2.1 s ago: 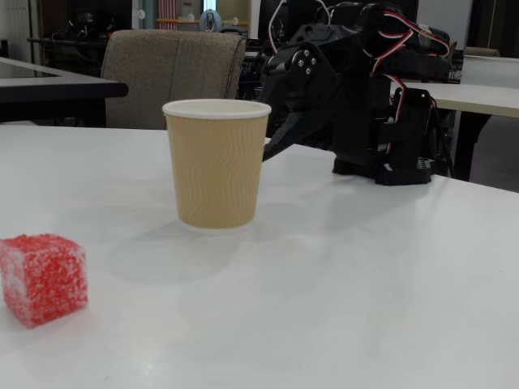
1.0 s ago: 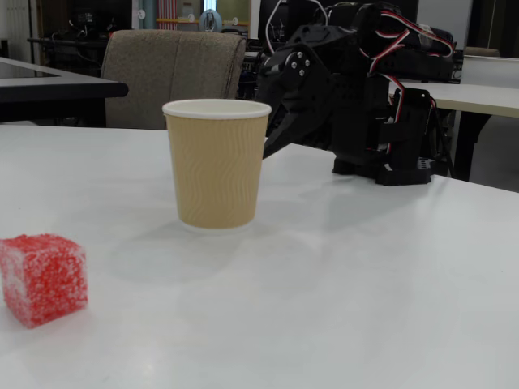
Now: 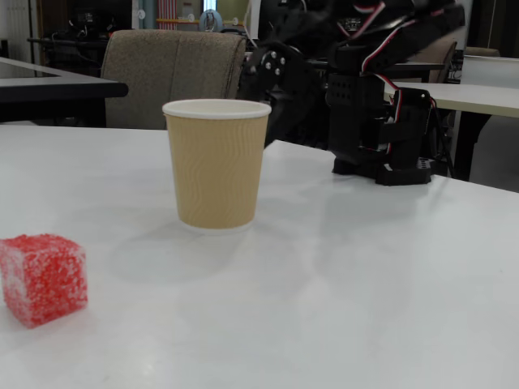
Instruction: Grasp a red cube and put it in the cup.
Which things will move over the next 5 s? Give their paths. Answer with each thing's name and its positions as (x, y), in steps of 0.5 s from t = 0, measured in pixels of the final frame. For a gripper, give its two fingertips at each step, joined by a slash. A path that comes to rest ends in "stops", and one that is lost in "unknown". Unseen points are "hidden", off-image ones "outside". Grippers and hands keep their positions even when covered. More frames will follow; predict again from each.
black robot gripper: (237, 159)/(245, 163) (196, 140)/(203, 144) (154, 125)/(161, 130) (108, 128)/(113, 132) (59, 128)/(63, 133) (45, 125)/(49, 130) (36, 122)/(40, 126) (15, 138)/(18, 141) (23, 156)/(26, 160) (41, 156)/(52, 158) (71, 194)/(86, 198)

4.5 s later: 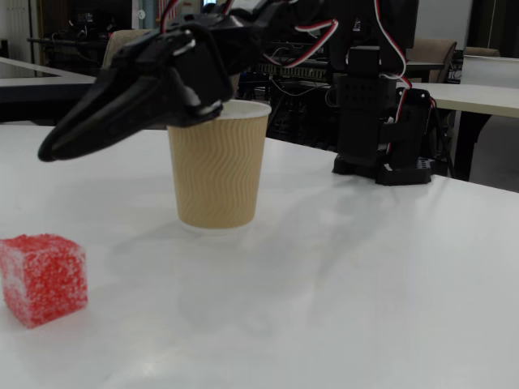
red cube: (43, 279) (43, 279) (43, 279) (43, 279) (42, 279) (40, 280) (35, 281) (32, 282) stops
black robot gripper: (41, 156)/(52, 158) (71, 194)/(86, 198) (87, 221)/(108, 227) (82, 230)/(110, 240) (77, 238)/(117, 254) (71, 244)/(130, 269) (53, 244)/(121, 273) (29, 244)/(99, 274) (8, 248)/(79, 281) (2, 259)/(71, 297) (2, 267)/(65, 312)

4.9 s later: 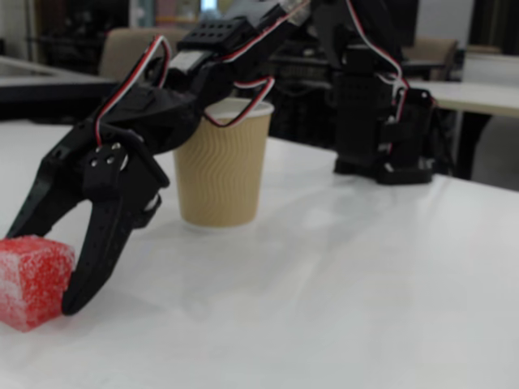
red cube: (32, 282) (26, 279) (21, 277) (16, 275) (23, 254) (46, 197) (79, 133) (108, 91) (148, 70) (181, 48) (206, 41)
black robot gripper: (2, 267)/(68, 312) (2, 267)/(51, 310) (3, 266)/(33, 309) (3, 266)/(19, 307) (10, 246)/(27, 285) (35, 194)/(51, 226) (71, 136)/(84, 160) (102, 97)/(114, 118) (144, 78)/(155, 96) (177, 55)/(188, 71) (203, 48)/(215, 63)

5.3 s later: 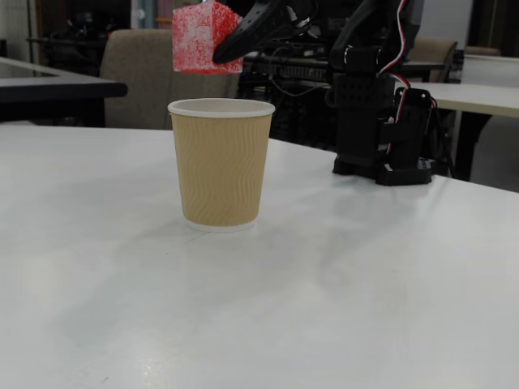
red cube: (208, 38) (220, 31) (219, 27) (213, 27) (216, 22) (220, 17) (224, 13) (230, 12) hidden hidden hidden
black robot gripper: (204, 45)/(217, 60) (217, 39)/(229, 53) (215, 35)/(227, 49) (208, 34)/(218, 48) (211, 29)/(222, 41) (215, 23)/(226, 35) (220, 19)/(231, 31) (223, 16)/(238, 27) (213, 26)/(264, 22) (209, 32)/(269, 20) (206, 42)/(249, 34)

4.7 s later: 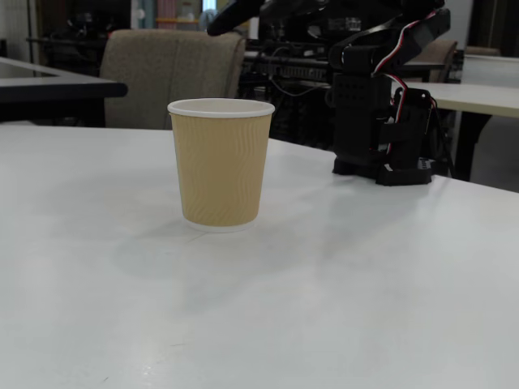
black robot gripper: (209, 32)/(264, 19) (204, 48)/(240, 44) (199, 65)/(215, 69) (197, 82)/(199, 92) (218, 118)/(224, 126) (243, 158)/(250, 163) stops

